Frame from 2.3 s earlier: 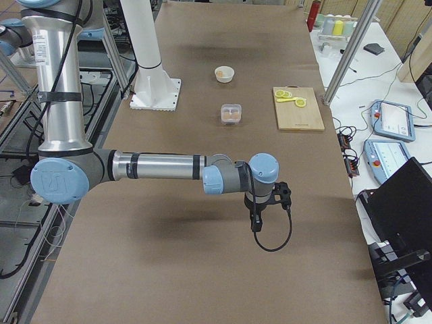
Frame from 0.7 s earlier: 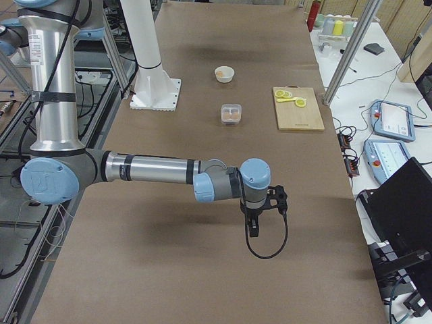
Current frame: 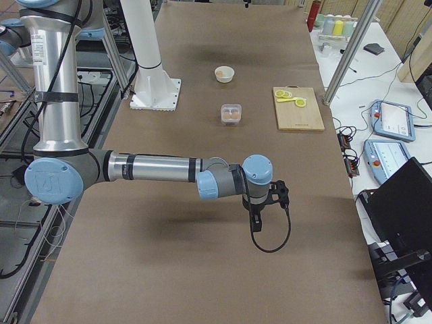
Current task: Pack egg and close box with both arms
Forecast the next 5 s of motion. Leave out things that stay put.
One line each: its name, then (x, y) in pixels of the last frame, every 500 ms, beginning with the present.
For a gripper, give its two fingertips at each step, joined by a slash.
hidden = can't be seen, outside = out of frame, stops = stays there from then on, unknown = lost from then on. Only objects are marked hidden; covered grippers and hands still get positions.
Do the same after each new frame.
robot's left gripper: (249, 7)/(245, 12) (248, 23)/(241, 27) (242, 49)/(233, 51) (231, 64)/(221, 67) (228, 67)/(217, 70) (228, 68)/(216, 70) (227, 70)/(217, 72) (226, 72)/(216, 73) stops
robot's right gripper: (251, 204)/(255, 227) (249, 197)/(254, 219) (249, 195)/(253, 218) stops

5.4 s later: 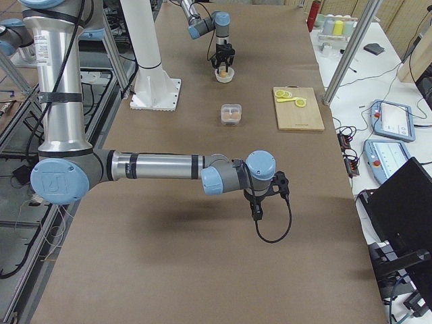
brown egg: (222, 74) (223, 74) (223, 73) (224, 72) (225, 74) (227, 82) (226, 91) (225, 99) (227, 102) stops
robot's left gripper: (226, 74)/(218, 76) (225, 74)/(218, 76) (224, 74)/(219, 75) (224, 72)/(219, 74) (228, 74)/(222, 76) (228, 82)/(222, 83) (227, 90)/(220, 91) (227, 99)/(220, 101) (228, 102)/(222, 104) (232, 102)/(225, 104) (232, 103)/(226, 105)

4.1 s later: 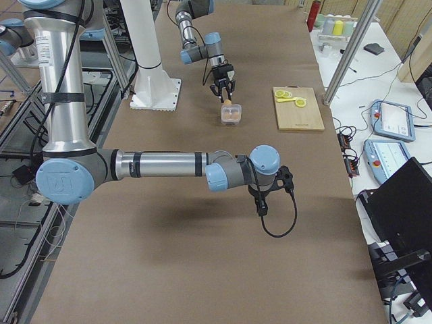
robot's left gripper: (229, 103)/(222, 104) (232, 102)/(226, 104) (232, 104)/(226, 106) (232, 105)/(225, 107) (231, 105)/(225, 107) (234, 103)/(222, 107) (235, 101)/(221, 105) (239, 90)/(227, 96) (250, 53)/(243, 61) (254, 28)/(254, 35) (255, 13)/(258, 18)
robot's right gripper: (254, 189)/(260, 211) (254, 189)/(260, 211) (254, 189)/(260, 210) (254, 188)/(260, 210) (255, 188)/(260, 210) (255, 187)/(261, 208) (256, 186)/(261, 207) (257, 184)/(263, 206) (264, 175)/(269, 195) (262, 152)/(267, 168) (246, 137)/(246, 141)

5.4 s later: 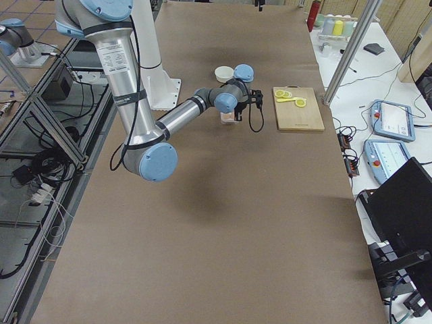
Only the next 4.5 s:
robot's left gripper: (255, 10)/(259, 14) (255, 9)/(259, 14) (256, 8)/(260, 13) (257, 5)/(257, 10) outside/(253, 5) outside/(250, 4) stops
robot's right gripper: (236, 121)/(236, 121) (233, 105)/(233, 105) (246, 108)/(246, 108) (264, 131)/(264, 131) (274, 168)/(274, 168) (277, 194)/(278, 197) (276, 191)/(281, 208) (275, 189)/(281, 211) stops

